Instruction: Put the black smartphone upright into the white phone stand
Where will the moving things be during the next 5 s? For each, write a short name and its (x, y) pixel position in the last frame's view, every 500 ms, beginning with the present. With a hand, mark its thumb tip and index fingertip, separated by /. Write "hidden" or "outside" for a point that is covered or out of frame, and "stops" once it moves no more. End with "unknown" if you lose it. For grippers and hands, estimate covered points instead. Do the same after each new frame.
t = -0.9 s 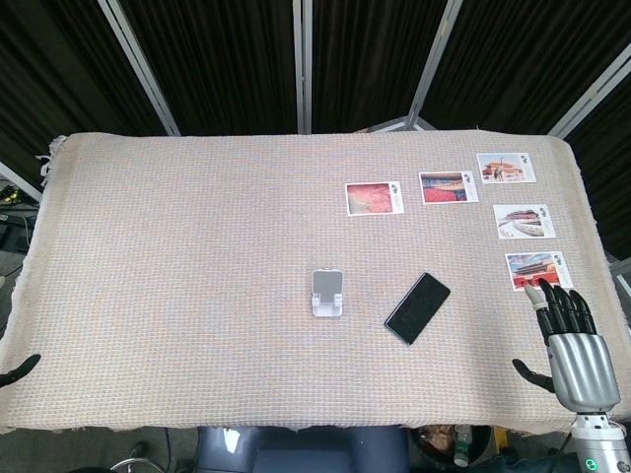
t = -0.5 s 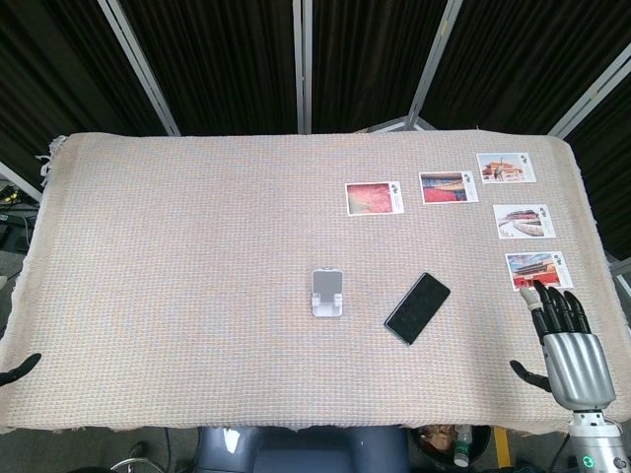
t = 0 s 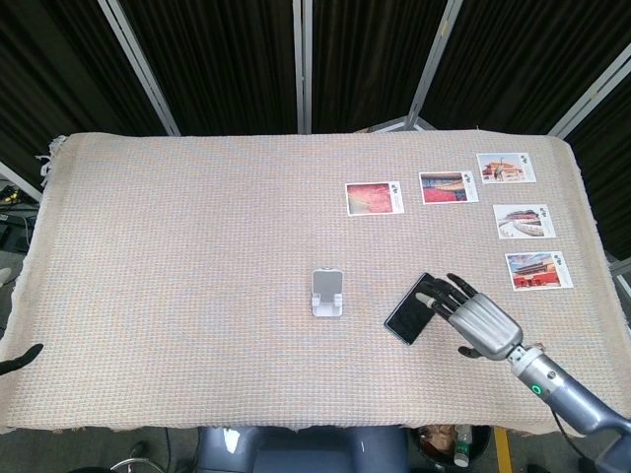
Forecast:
black smartphone: (417, 308) (417, 308) (417, 308) (422, 304) (418, 291) (381, 274) (337, 270) (333, 271) (331, 271) stops
left robot hand: (42, 346)/(10, 270) (49, 339)/(21, 265) (49, 337)/(22, 264) (51, 338)/(24, 265) (51, 339)/(24, 265) (47, 339)/(18, 265) (41, 339)/(10, 265) stops
right robot hand: (459, 349)/(417, 295) (445, 342)/(390, 310) (434, 324)/(388, 303) (435, 319)/(396, 301) (430, 306)/(393, 297) (396, 289)/(356, 292) (357, 278)/(315, 281) (353, 277)/(311, 275) (351, 276)/(310, 271) (352, 276)/(311, 271) (348, 279)/(305, 276)

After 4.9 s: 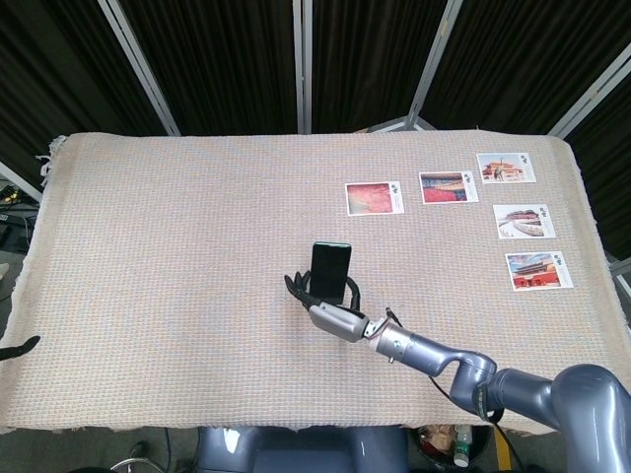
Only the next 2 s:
right robot hand: (348, 279)/(308, 274) (346, 279)/(292, 285) (347, 277)/(285, 291) (378, 280)/(324, 273) (418, 289)/(378, 250)

